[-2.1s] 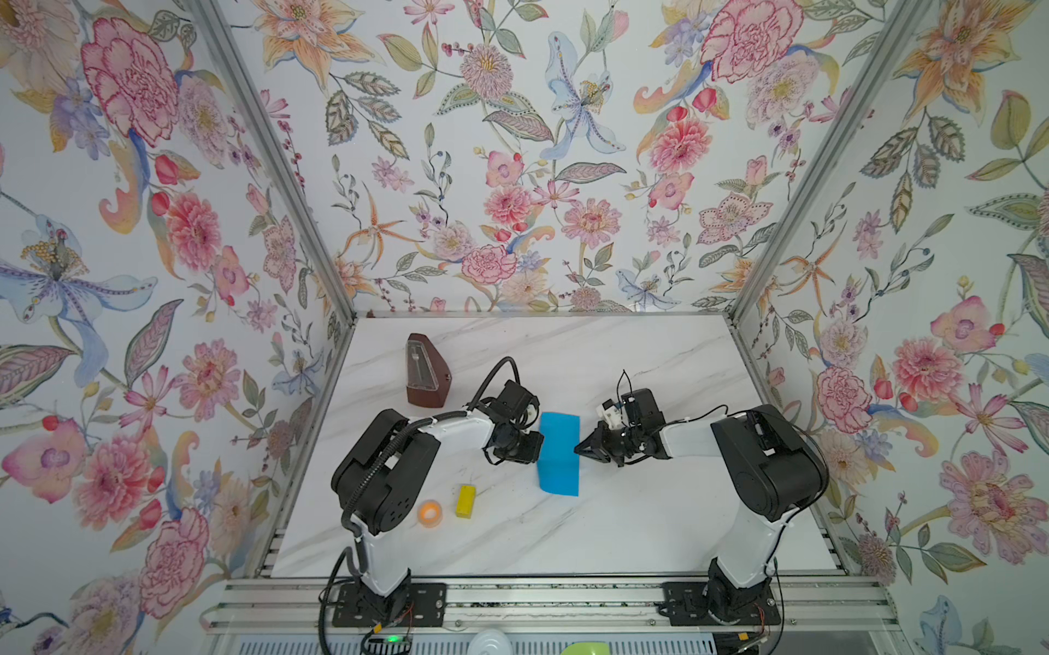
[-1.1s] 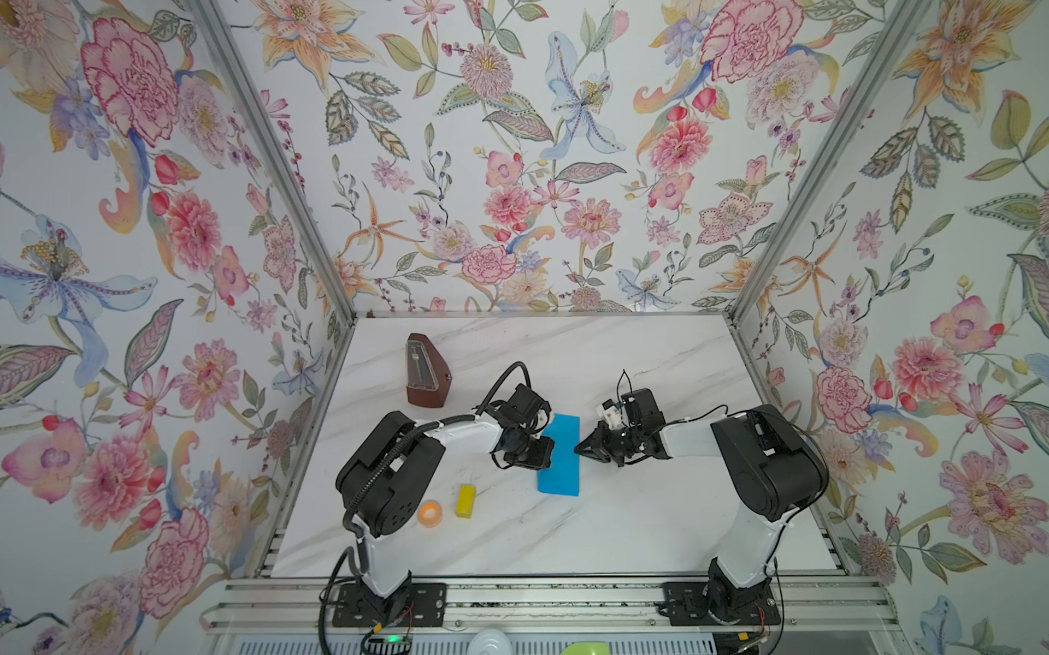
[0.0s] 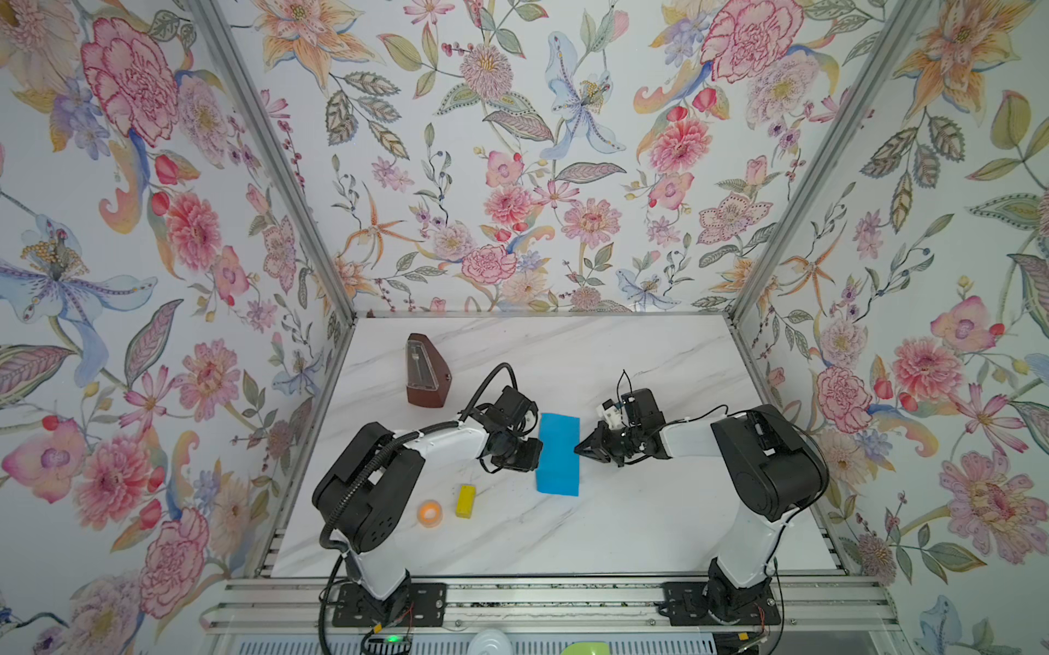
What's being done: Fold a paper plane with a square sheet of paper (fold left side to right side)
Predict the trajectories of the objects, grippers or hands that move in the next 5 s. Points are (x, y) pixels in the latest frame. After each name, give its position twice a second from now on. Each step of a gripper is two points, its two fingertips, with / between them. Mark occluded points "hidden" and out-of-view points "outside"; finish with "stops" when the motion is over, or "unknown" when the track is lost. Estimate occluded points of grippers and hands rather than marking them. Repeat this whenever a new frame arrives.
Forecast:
left gripper: (536, 463)/(534, 468) (543, 473)/(539, 478) (529, 477)/(526, 482) (539, 477)/(536, 482) (541, 480)/(538, 485) (528, 484)/(525, 489) (546, 485)/(541, 490) (568, 493)/(563, 497) (575, 493)/(570, 498) stops

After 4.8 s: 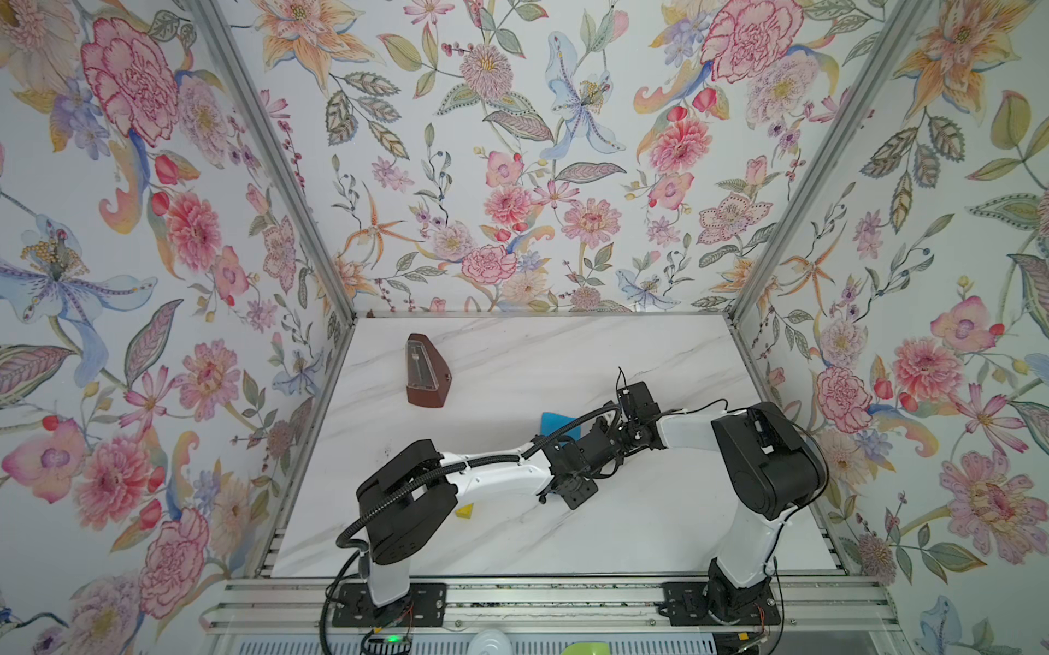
blue paper sheet: (557, 452) (557, 452) (557, 452) (557, 452) (557, 452) (569, 452) (577, 448) stops
left gripper: (580, 493)/(575, 498) (580, 494)/(575, 498) (579, 494)/(574, 499) (579, 495)/(574, 499) (579, 495)/(574, 499) (588, 487)/(583, 492) (594, 477)/(590, 482) (593, 469)/(589, 474) (580, 465)/(576, 470) (568, 457)/(565, 462) (567, 454)/(563, 459)
right gripper: (575, 447)/(577, 450) (575, 447)/(577, 450) (575, 447)/(577, 450) (575, 447)/(577, 450) (575, 447)/(577, 450) (590, 446)/(593, 450) (598, 456)/(600, 461) (599, 466)/(600, 471) stops

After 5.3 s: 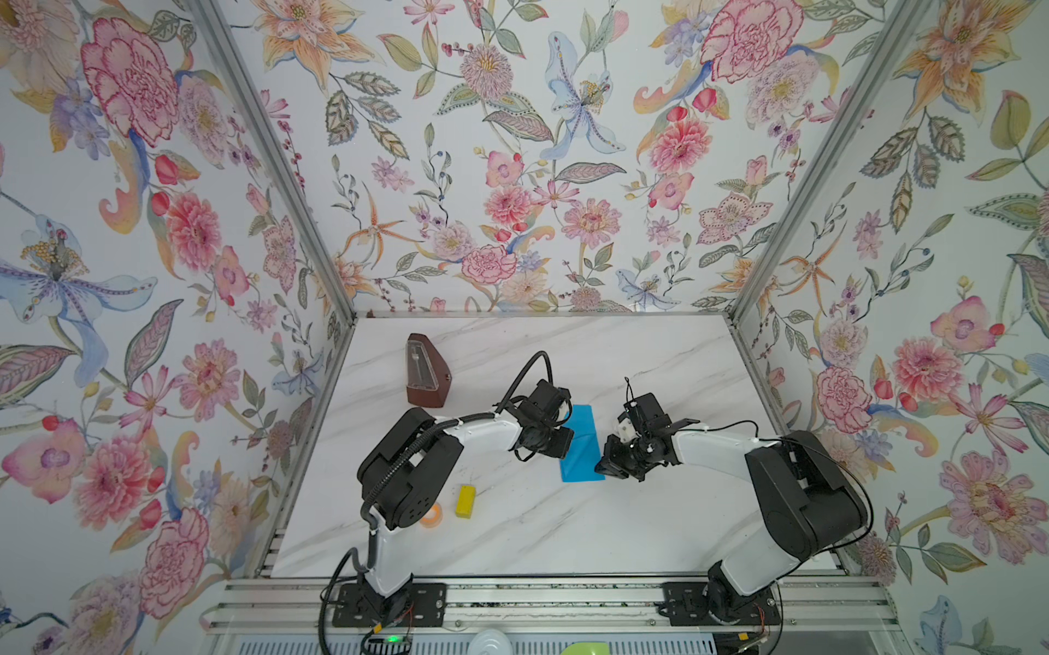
right gripper: (593, 468)/(595, 472) (592, 465)/(594, 469) (583, 454)/(585, 457) (566, 444)/(568, 449) (562, 447)/(564, 451) (562, 449)/(564, 452) (562, 449)/(564, 452) (563, 447)/(565, 451) (567, 440)/(569, 445) (561, 444)/(562, 449) (566, 452)/(567, 455)

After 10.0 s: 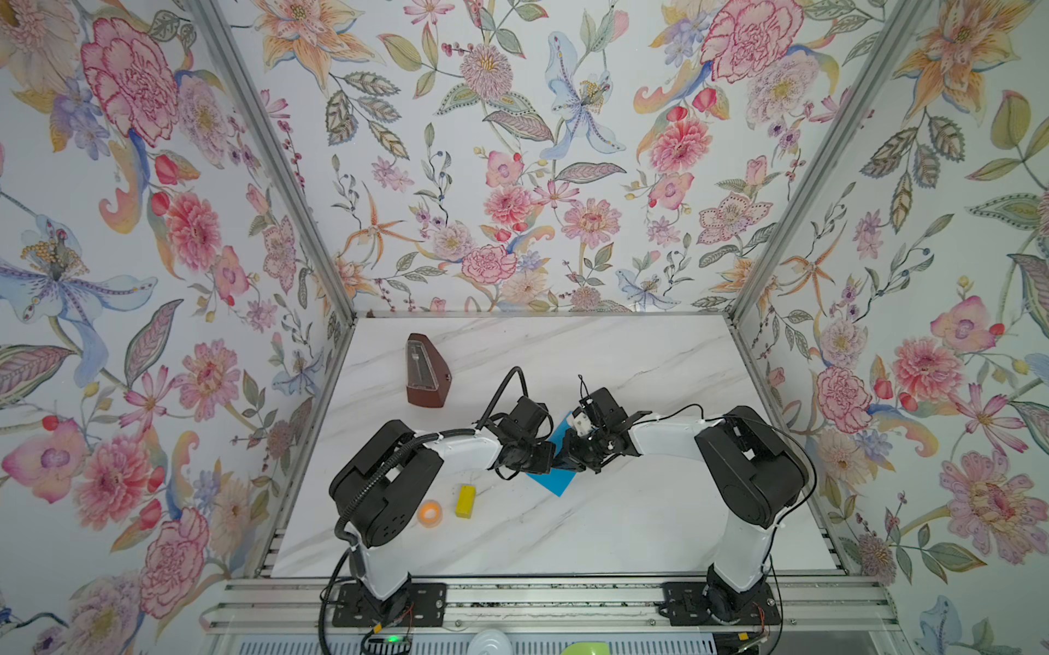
left gripper: (551, 465)/(549, 470) (543, 470)/(541, 475) (524, 475)/(523, 480) (524, 463)/(523, 468) (544, 465)/(543, 470) (543, 466)/(541, 471) (543, 467)/(541, 472) (542, 467)/(540, 472) (540, 462)/(538, 467) (537, 446)/(535, 452) (535, 433)/(533, 440)
right gripper: (551, 463)/(554, 468) (551, 463)/(554, 468) (551, 463)/(554, 468) (551, 463)/(554, 468) (552, 462)/(556, 467) (561, 460)/(564, 465) (584, 457)/(588, 462) (583, 455)/(587, 459) (557, 455)/(561, 460) stops

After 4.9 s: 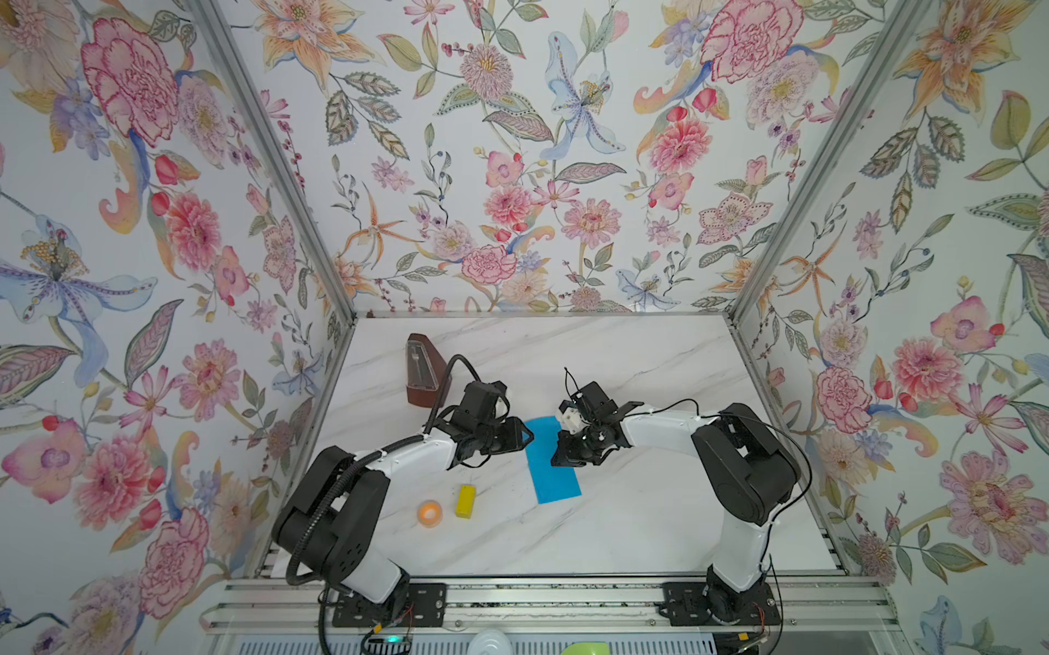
blue paper sheet: (551, 458) (552, 458) (552, 458) (553, 458) (554, 458) (546, 439) (533, 414) (549, 441) (556, 455) (556, 453) (548, 458)
left gripper: (534, 434)/(533, 440) (538, 432)/(536, 437) (539, 435)/(538, 440) (544, 444)/(543, 449) (552, 455)/(551, 460) (550, 442)/(547, 448) (544, 423)/(539, 431) (579, 455)/(573, 461) (564, 440)/(559, 446) (543, 436)/(539, 443) (533, 431)/(530, 437)
right gripper: (551, 462)/(554, 467) (555, 454)/(558, 458) (560, 458)/(563, 463) (562, 465)/(566, 470) (562, 467)/(566, 472) (576, 453)/(580, 458) (594, 436)/(598, 441) (618, 429)/(621, 434) (600, 437)/(603, 442) (580, 436)/(583, 441) (556, 438)/(559, 442)

